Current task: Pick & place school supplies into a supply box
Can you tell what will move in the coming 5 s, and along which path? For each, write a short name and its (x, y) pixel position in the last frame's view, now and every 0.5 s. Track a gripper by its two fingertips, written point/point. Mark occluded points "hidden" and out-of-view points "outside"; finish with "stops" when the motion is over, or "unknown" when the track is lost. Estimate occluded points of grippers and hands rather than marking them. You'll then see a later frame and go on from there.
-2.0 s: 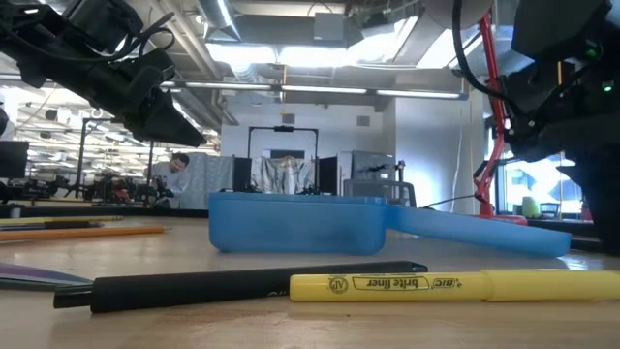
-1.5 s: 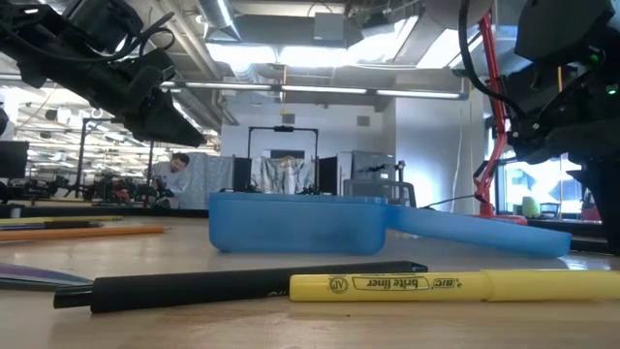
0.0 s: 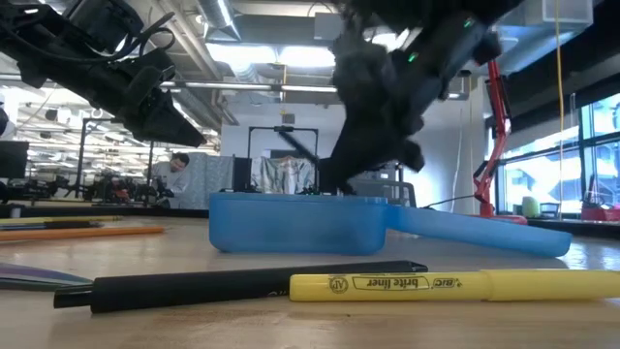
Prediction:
black pen: (316, 161) (306, 195) hidden hidden hidden hidden hidden hidden hidden hidden hidden
robot's left gripper: (200, 143)/(202, 140) (200, 143)/(202, 140) (200, 143)/(202, 140) (212, 122)/(212, 116) (138, 151)/(139, 147) (95, 195)/(100, 195) (91, 203)/(95, 205) (91, 203)/(96, 204) (83, 203)/(91, 205) (74, 204)/(85, 205) (57, 227)/(65, 233)
robot's right gripper: (327, 175)/(330, 179) (329, 211)/(333, 214) (323, 199)/(331, 208) (412, 115)/(411, 125) (437, 92)/(433, 107) (416, 86)/(413, 99) (416, 86)/(413, 99) (417, 86)/(413, 99) (424, 97)/(420, 109) stops

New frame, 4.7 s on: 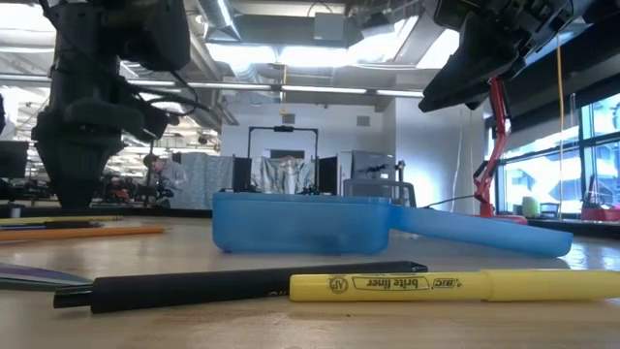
black pen: (48, 226) (48, 226) (46, 226) (67, 205) (198, 133) (299, 150) hidden hidden hidden hidden hidden
robot's left gripper: (70, 210)/(80, 212) (54, 234)/(60, 239) (65, 236)/(66, 238) (90, 218)/(91, 219) (260, 103)/(258, 102) (315, 139)/(312, 140) (315, 206)/(310, 209) (318, 203)/(314, 206) (321, 200)/(311, 207) (323, 195)/(311, 205) (323, 196)/(311, 205)
robot's right gripper: (424, 97)/(420, 109) (424, 97)/(420, 109) (424, 97)/(420, 109) (424, 97)/(420, 109) (423, 96)/(419, 107) (421, 93)/(418, 106) (420, 71)/(415, 89) outside outside outside outside

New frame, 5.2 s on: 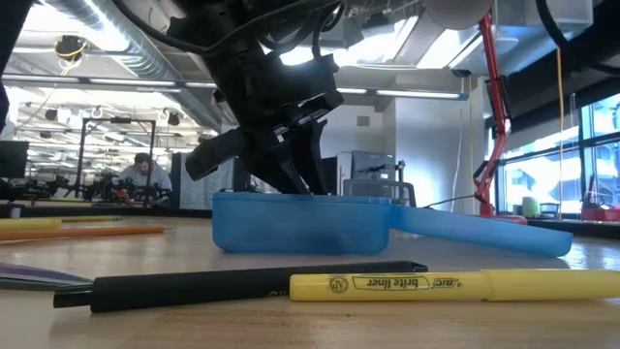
light blue pen: hidden hidden hidden hidden hidden hidden (472, 159) (350, 130) (303, 168) (301, 186) (301, 186)
robot's left gripper: (323, 196)/(311, 205) (323, 196)/(311, 205) (323, 196)/(311, 205) (323, 196)/(311, 205) (321, 185)/(311, 194) (288, 111)/(285, 111) (219, 122)/(219, 119) (192, 152)/(194, 148) (166, 164)/(169, 161) (123, 168)/(130, 170) (114, 182)/(121, 186)
robot's right gripper: outside outside outside outside outside outside (508, 198)/(509, 203) (348, 127)/(349, 132) (321, 199)/(323, 201) (322, 208)/(325, 210) (328, 211)/(332, 213)

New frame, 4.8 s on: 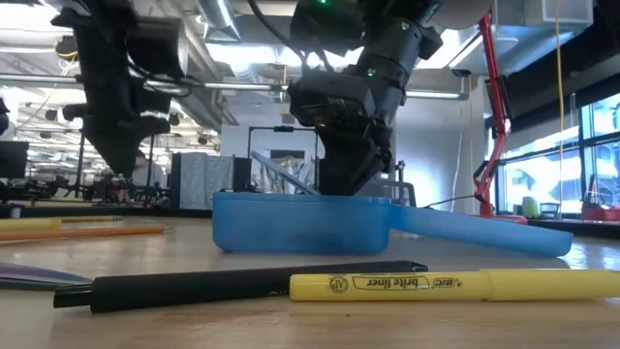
yellow pencil: (76, 219) (76, 219) (76, 219) (76, 219) (76, 219) (76, 219) (132, 193) (188, 166) hidden hidden hidden
robot's left gripper: (120, 173)/(127, 176) (106, 191)/(113, 196) (116, 202)/(123, 207) (115, 207)/(123, 210) (106, 226)/(115, 227) (108, 224)/(109, 224) (135, 212)/(136, 212) (245, 151)/(245, 151) (325, 29)/(325, 29) (351, 111)/(351, 111) (288, 104)/(288, 104)
robot's right gripper: (324, 209)/(327, 211) (326, 210)/(334, 214) (324, 184)/(331, 192) (381, 134)/(381, 147) (420, 99)/(416, 120) (423, 104)/(418, 123) (426, 108)/(421, 127) (429, 112)/(423, 130) (430, 113)/(424, 131) (437, 115)/(432, 134) (434, 94)/(425, 115)

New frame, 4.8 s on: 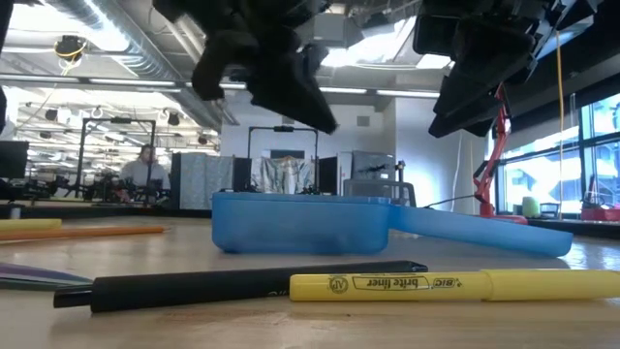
yellow highlighter: (17, 224) (17, 224) (17, 224) (17, 224) (17, 224) (17, 224) (18, 225) (35, 213) (115, 179) (269, 158) (289, 194)
robot's left gripper: (333, 127)/(333, 127) (236, 99)/(236, 99) (224, 115)/(224, 114) (197, 121)/(203, 114) (105, 142)/(117, 147) (49, 195)/(58, 202) (6, 235)/(12, 242) (13, 233)/(14, 235) (199, 139)/(202, 134) (305, 143)/(309, 138) (320, 196)/(325, 192)
robot's right gripper: (437, 114)/(433, 133) (423, 78)/(410, 98) (409, 79)/(393, 93) (429, 107)/(412, 118) (434, 113)/(417, 124) (434, 113)/(417, 124) (434, 113)/(417, 123) (434, 113)/(417, 124) (470, 142)/(450, 151) stops

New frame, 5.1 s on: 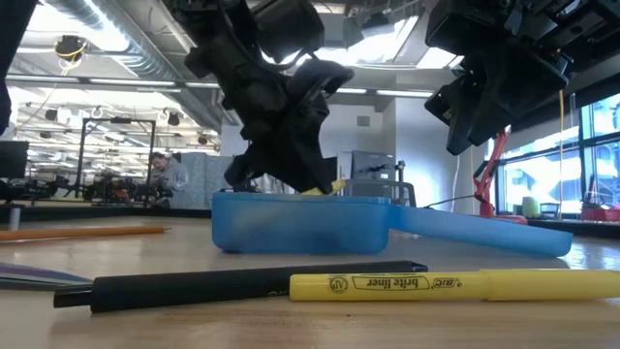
orange pencil: (74, 233) (74, 233) (74, 233) (74, 233) (74, 233) (74, 233) (74, 233) (79, 224) (123, 191) (218, 140) (300, 103)
robot's left gripper: (319, 197)/(324, 193) (319, 198)/(328, 190) (262, 176)/(278, 165) (116, 171)/(136, 166) outside/(5, 200) outside outside outside (27, 205)/(29, 205) (147, 158)/(149, 157) (249, 137)/(252, 134)
robot's right gripper: (471, 143)/(452, 152) (471, 143)/(452, 152) (472, 144)/(453, 154) (469, 143)/(450, 152) (460, 140)/(442, 149) stops

